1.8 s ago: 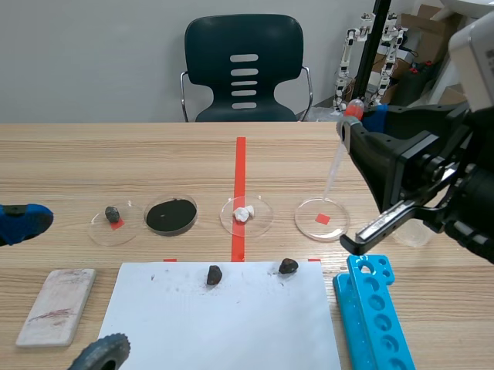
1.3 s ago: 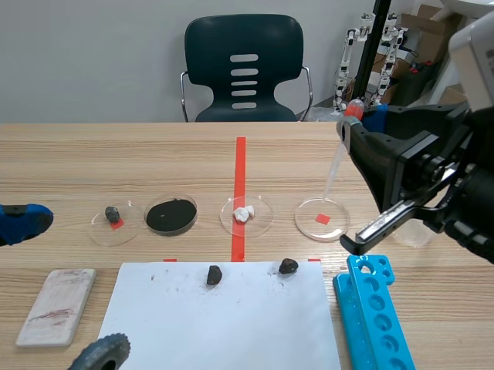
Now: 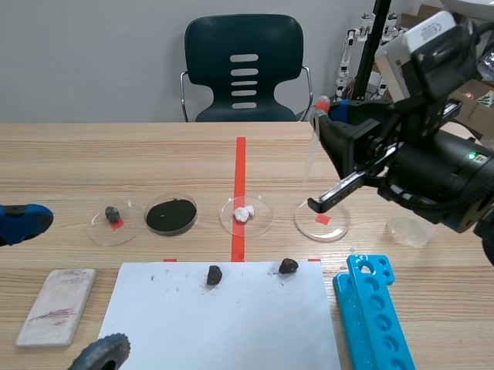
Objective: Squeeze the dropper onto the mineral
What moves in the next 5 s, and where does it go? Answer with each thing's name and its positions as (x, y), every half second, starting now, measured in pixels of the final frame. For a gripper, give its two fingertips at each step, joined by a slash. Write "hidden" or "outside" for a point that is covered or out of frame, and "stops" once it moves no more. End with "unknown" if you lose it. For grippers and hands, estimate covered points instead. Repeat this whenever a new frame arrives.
clear plastic dropper with red tape: (316, 135) (288, 137) (265, 156) (260, 156) (254, 156) (249, 156) (246, 154) (247, 156) stops
robot's right gripper: (316, 124)/(323, 120) (286, 127)/(292, 123) (264, 145)/(270, 143) (251, 140)/(256, 137) (247, 142)/(252, 139) (247, 144)/(253, 141) (244, 142)/(250, 140) (245, 144)/(250, 142) (245, 144)/(250, 142) (246, 144)/(249, 143) (250, 145)/(252, 144)

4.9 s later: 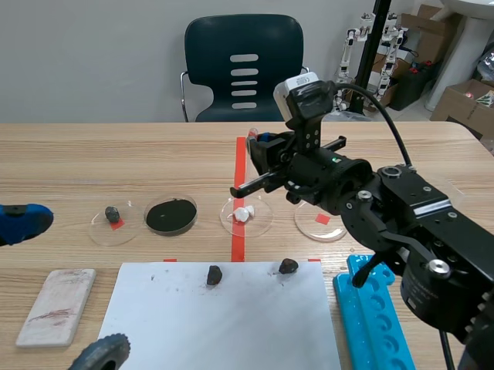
clear plastic dropper with red tape: (250, 158) (250, 158) (250, 158) (251, 159) (257, 159) (275, 146) (293, 134) stops
robot's right gripper: (250, 145)/(252, 144) (250, 145)/(252, 144) (250, 145)/(252, 144) (250, 145)/(252, 145) (254, 149)/(256, 148) (256, 124)/(257, 123) (294, 118)/(296, 117) (299, 113)/(301, 113) stops

